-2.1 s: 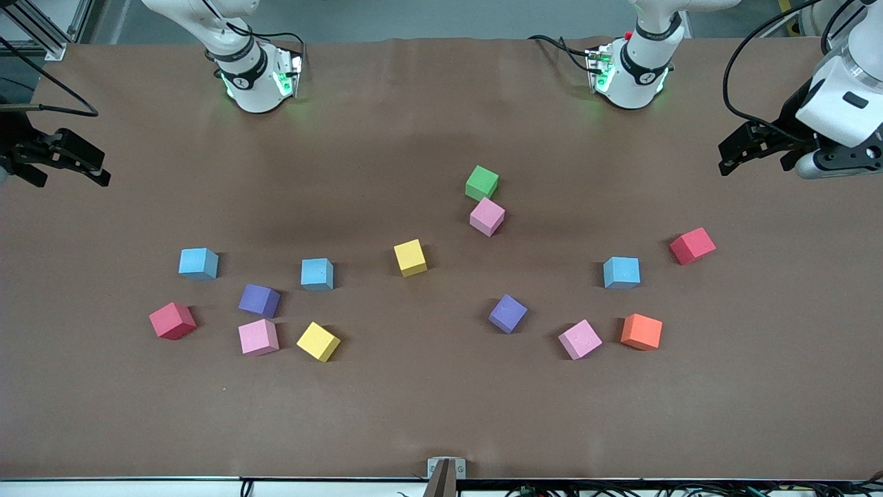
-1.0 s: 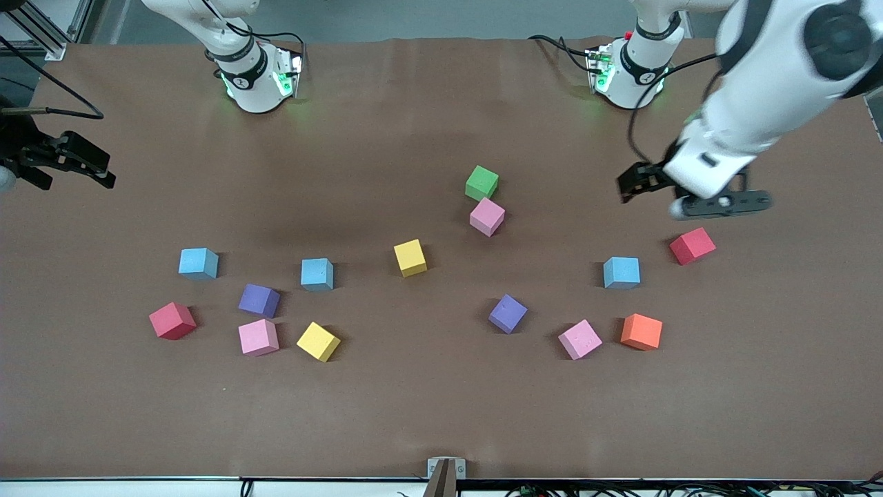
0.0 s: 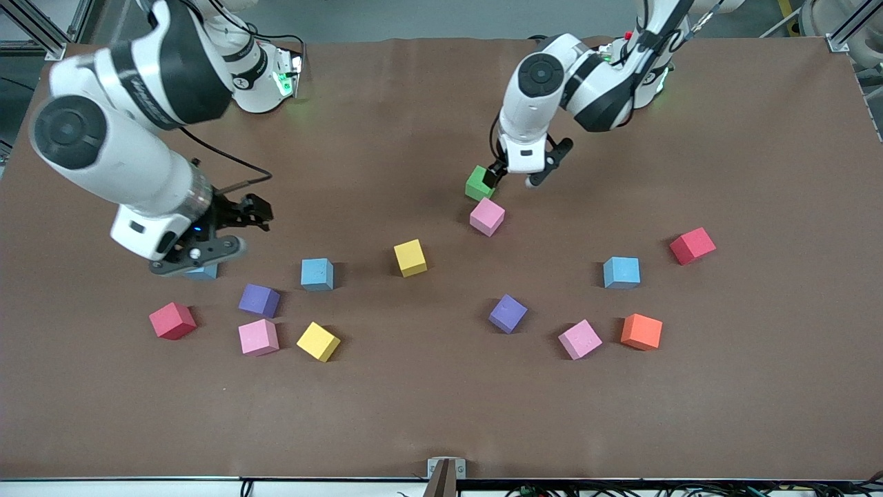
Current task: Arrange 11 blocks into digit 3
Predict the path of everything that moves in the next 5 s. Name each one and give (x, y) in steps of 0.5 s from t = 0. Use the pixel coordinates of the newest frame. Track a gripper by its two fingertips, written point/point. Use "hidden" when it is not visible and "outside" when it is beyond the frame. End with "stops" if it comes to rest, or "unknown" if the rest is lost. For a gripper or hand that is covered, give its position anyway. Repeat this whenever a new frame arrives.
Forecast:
green cube: (481, 184) (481, 184) (481, 184) (481, 184) (481, 184) (478, 185) (461, 192) (452, 184) stops
light blue cube: (317, 273) (317, 273) (317, 273) (317, 273) (317, 273) (317, 274) (317, 275) (316, 276) (321, 269) (331, 252) (344, 237)
robot's left gripper: (493, 183)/(516, 156) (480, 182)/(498, 155) (476, 185)/(492, 157) (472, 187)/(488, 160) (473, 190)/(489, 162) (475, 191)/(486, 174) (454, 190)/(471, 182) (443, 178)/(463, 176) (441, 183)/(461, 182) (440, 184)/(461, 183) (439, 198)/(473, 193)
robot's right gripper: (218, 242)/(267, 227) (251, 257)/(296, 240) (276, 278)/(317, 263) (292, 283)/(328, 265) (290, 280)/(325, 265) (291, 276)/(327, 268) (295, 278)/(330, 270) (303, 277)/(325, 273) (303, 279)/(319, 266) (310, 262)/(321, 243) (330, 249)/(338, 231)

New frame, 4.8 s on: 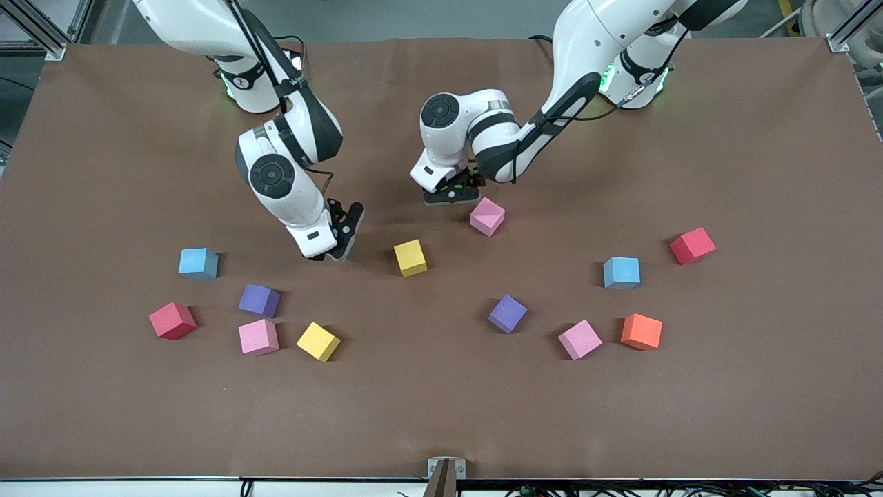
light blue cube: (338, 242) (356, 230) (388, 206) (405, 198) (417, 192) (423, 187) stops
robot's left gripper: (439, 191)/(472, 188) (444, 214)/(482, 203) (515, 267)/(556, 252) (551, 286)/(590, 268) (563, 291)/(602, 274) (530, 274)/(566, 254) (500, 253)/(528, 228) (494, 241)/(517, 214) (484, 228)/(507, 202) (482, 225)/(495, 206) (487, 227)/(491, 209)
robot's right gripper: (328, 252)/(337, 233) (347, 239)/(353, 220) (383, 211)/(386, 193) (398, 202)/(400, 185) (417, 200)/(418, 182) (423, 194)/(424, 177) (425, 194)/(426, 177) (425, 202)/(427, 171) (393, 207)/(401, 173) (336, 259)/(357, 223) (354, 260)/(386, 235)

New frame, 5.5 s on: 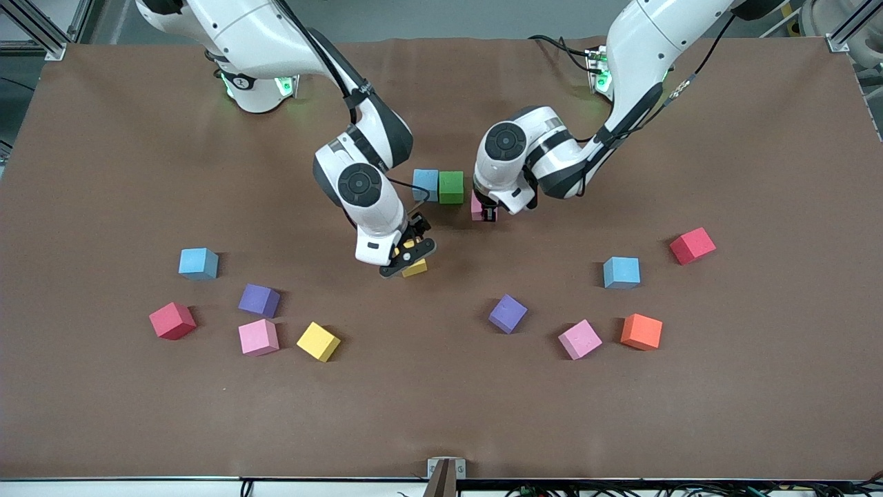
pink cube: (484, 206) (481, 198) (479, 191) stops
yellow cube: (410, 257) (414, 254) (418, 251) (415, 247) (413, 243) (417, 226) (425, 215) (425, 210) stops
robot's left gripper: (486, 212)/(486, 193) (486, 203)/(485, 185) (481, 199)/(480, 180) (479, 194)/(478, 176) (478, 194)/(477, 176) (478, 194)/(477, 176) (478, 194)/(477, 176) (478, 199)/(477, 169) (478, 199)/(476, 167) (487, 199)/(485, 165) (517, 244)/(526, 207)
robot's right gripper: (387, 257)/(419, 238) (397, 260)/(428, 242) (399, 262)/(429, 245) (403, 266)/(422, 256) (399, 259)/(419, 254) (405, 227)/(425, 224) (414, 221)/(434, 217) (415, 220)/(435, 216) (415, 218)/(435, 214) stops

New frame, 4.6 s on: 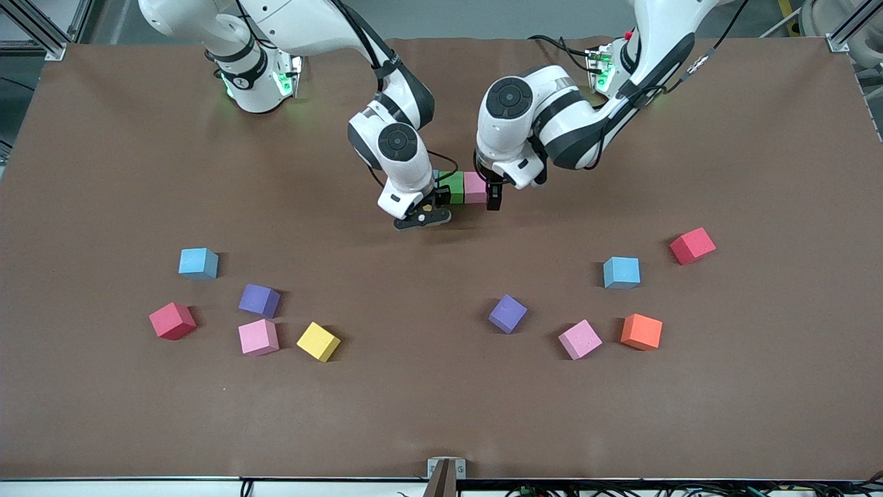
robot's left gripper: (492, 203)/(492, 168) (526, 257)/(538, 220) (543, 300)/(563, 266) (549, 324)/(568, 291) (534, 328)/(554, 297) (503, 332)/(522, 300) (505, 332)/(524, 302) (508, 330)/(518, 309) (514, 336)/(523, 313) (538, 335)/(545, 311) (523, 322)/(531, 298)
robot's right gripper: (416, 213)/(436, 209) (417, 212)/(436, 208) (417, 211)/(436, 207) (416, 211)/(436, 206) (407, 215)/(441, 210) (374, 249)/(412, 238) (317, 306)/(349, 280) (307, 339)/(331, 307) (293, 356)/(318, 324) (301, 356)/(325, 324) (311, 355)/(331, 327)

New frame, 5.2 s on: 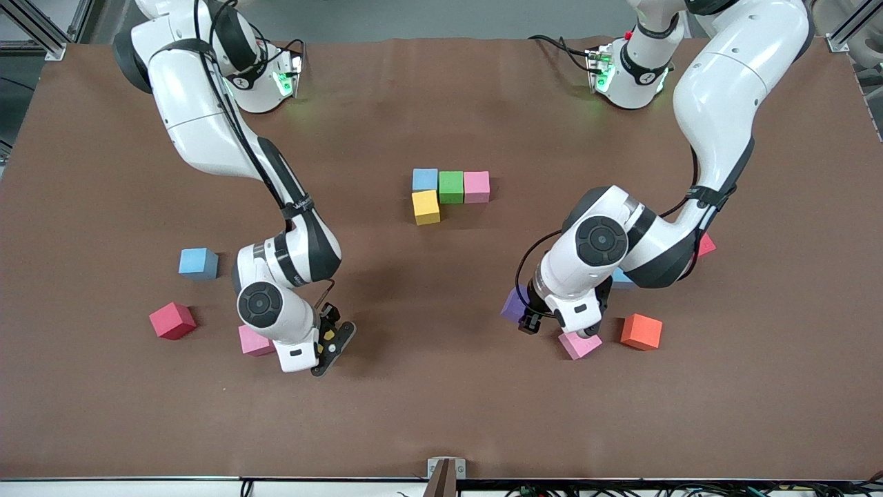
purple cube: (519, 306) (513, 302) (513, 303) (514, 306) (516, 310) (512, 307) (507, 302) (504, 301) (501, 300) (497, 296) (485, 276)
yellow cube: (326, 334) (364, 317) (394, 287) (419, 255) (424, 247) (426, 240) stops
robot's left gripper: (524, 321)/(533, 298) (519, 318)/(528, 295) (516, 316)/(524, 293) (518, 319)/(526, 296) (523, 325)/(531, 302) (521, 324)/(530, 301) (509, 314)/(519, 293) (509, 315)/(519, 293) (508, 314)/(517, 292) (507, 307)/(507, 284) (495, 284)/(492, 262)
robot's right gripper: (317, 351)/(332, 330) (344, 326)/(362, 311) (391, 286)/(413, 278) (407, 255)/(429, 249) (412, 250)/(434, 247) (413, 245)/(435, 243) (417, 237)/(439, 235) (418, 237)/(438, 234) (405, 238)/(440, 235) (375, 251)/(414, 250) (311, 291)/(351, 281)

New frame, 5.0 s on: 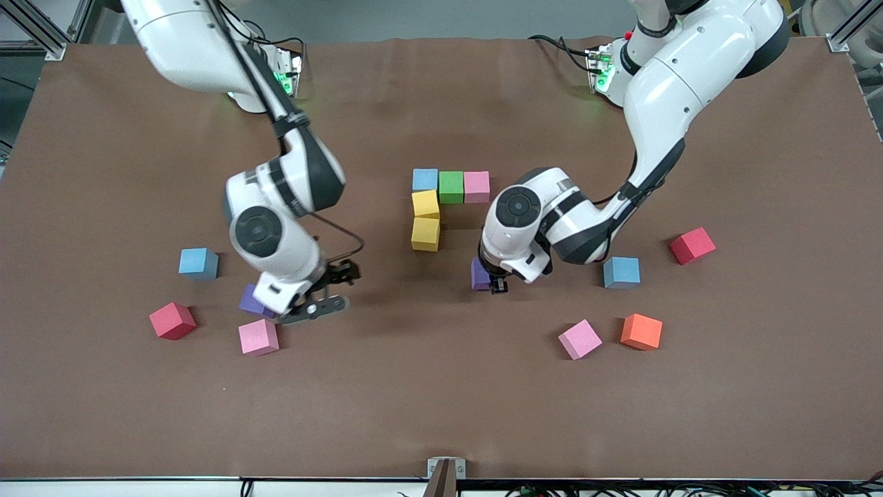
purple cube: (484, 275) (473, 249) (464, 239) (458, 235) (459, 238) (456, 239) stops
pink cube: (258, 337) (258, 337) (258, 337) (258, 337) (258, 337) (259, 338) (262, 338) (311, 322) (363, 304) (404, 290) (403, 290)
robot's left gripper: (494, 282)/(491, 260) (478, 255)/(476, 234) (472, 248)/(471, 227) (467, 243)/(466, 222) (467, 247)/(466, 227) (463, 249)/(462, 229) (460, 250)/(458, 230) (460, 250)/(458, 230) (459, 249)/(458, 229) (460, 252)/(458, 224) (465, 255)/(463, 221)
robot's right gripper: (306, 294)/(346, 283) (242, 335)/(280, 317) (221, 353)/(258, 335) (223, 356)/(260, 337) (235, 353)/(271, 335) (242, 350)/(277, 333) (250, 349)/(272, 337) (299, 332)/(321, 325) (372, 302)/(394, 301) (392, 293)/(414, 295) (392, 294)/(412, 296)

